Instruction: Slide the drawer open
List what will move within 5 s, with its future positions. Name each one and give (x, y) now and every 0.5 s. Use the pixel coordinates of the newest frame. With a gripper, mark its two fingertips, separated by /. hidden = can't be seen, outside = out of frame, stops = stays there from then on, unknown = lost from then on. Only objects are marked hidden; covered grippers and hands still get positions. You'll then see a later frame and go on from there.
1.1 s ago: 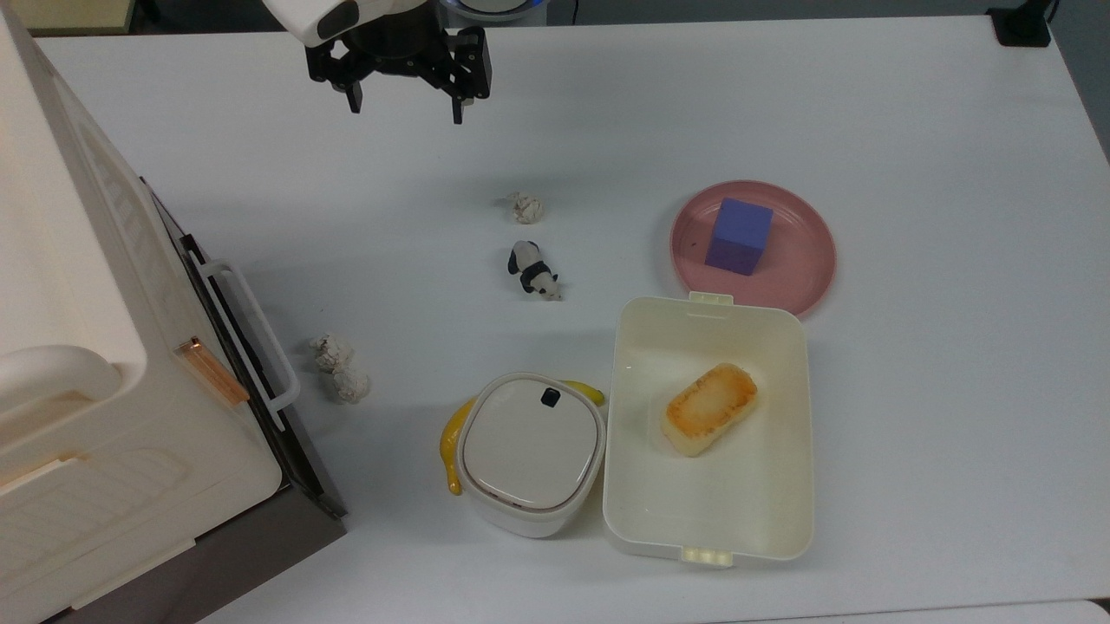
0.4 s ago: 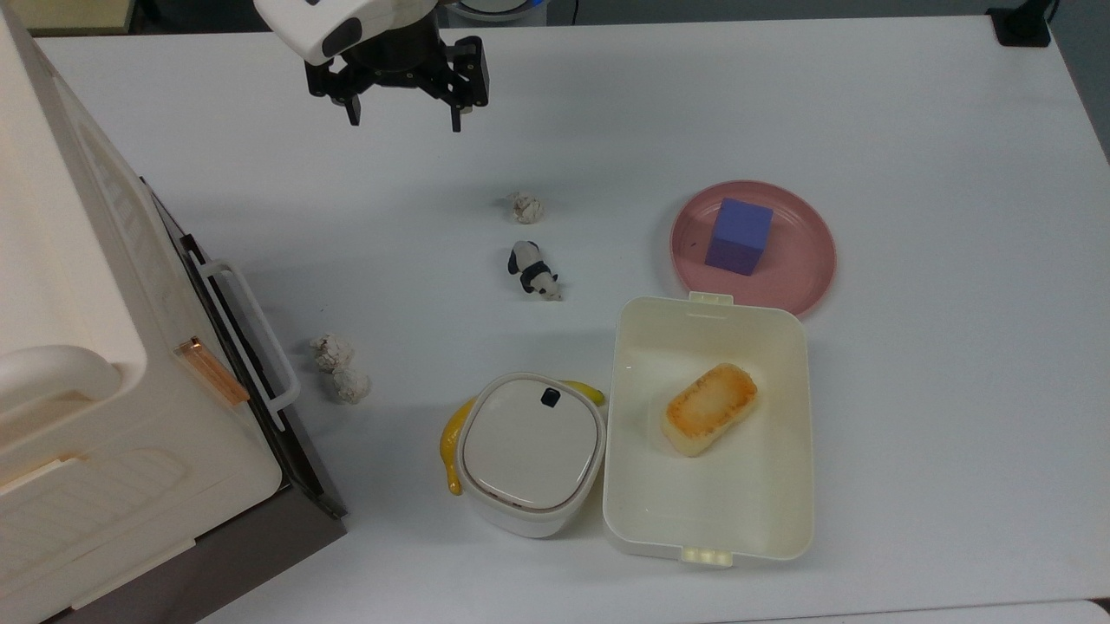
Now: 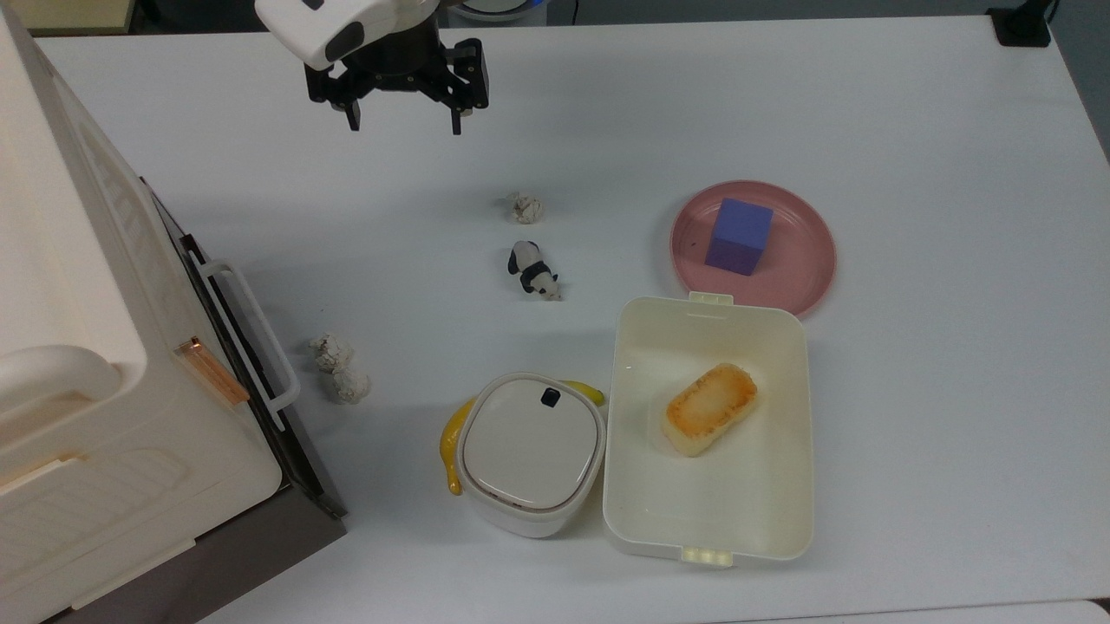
wooden drawer with white handle: (187, 371) (187, 371) (187, 371) (187, 371) (187, 371) (185, 370) (182, 369) (186, 367) (193, 363) (231, 355) (279, 342)
gripper: (359, 126)/(452, 129) (316, 179)/(412, 167) (279, 274)/(371, 268) (250, 311)/(334, 311) (263, 316)/(320, 316) (218, 300)/(296, 305) (200, 290)/(282, 296) (224, 294)/(296, 295) (239, 293)/(252, 292) (261, 285)/(273, 283) (372, 269)/(382, 268)

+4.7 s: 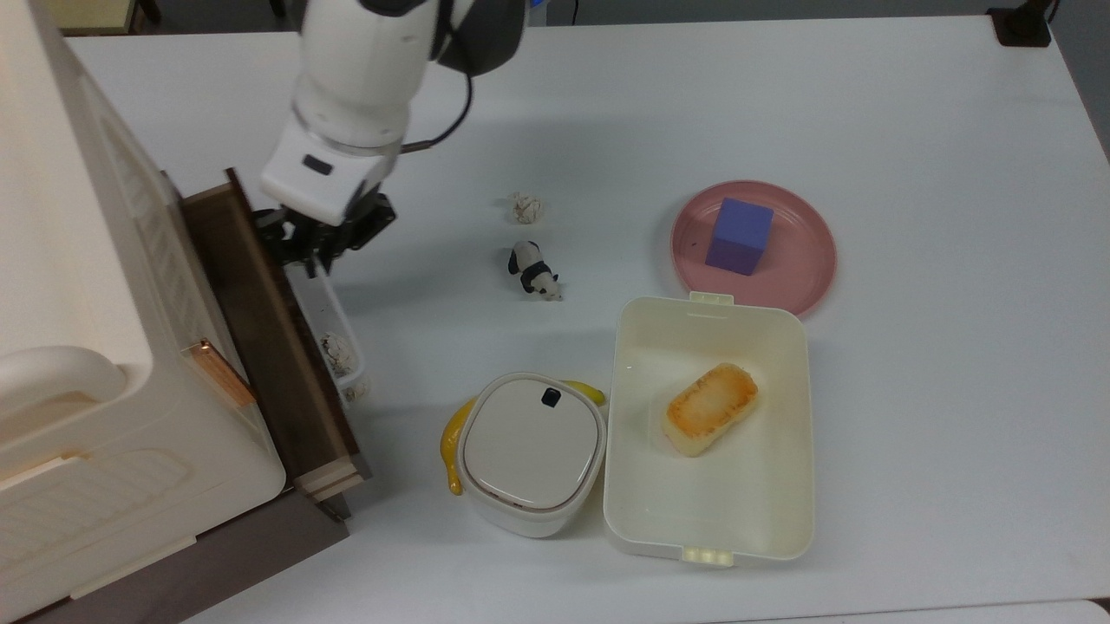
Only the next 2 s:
wooden drawer with white handle: (258, 350) (298, 336) (330, 324) stops
gripper: (308, 277)/(318, 275) (399, 263)/(409, 262) (404, 257)/(469, 259) (395, 207)/(485, 221) (432, 136)/(524, 154)

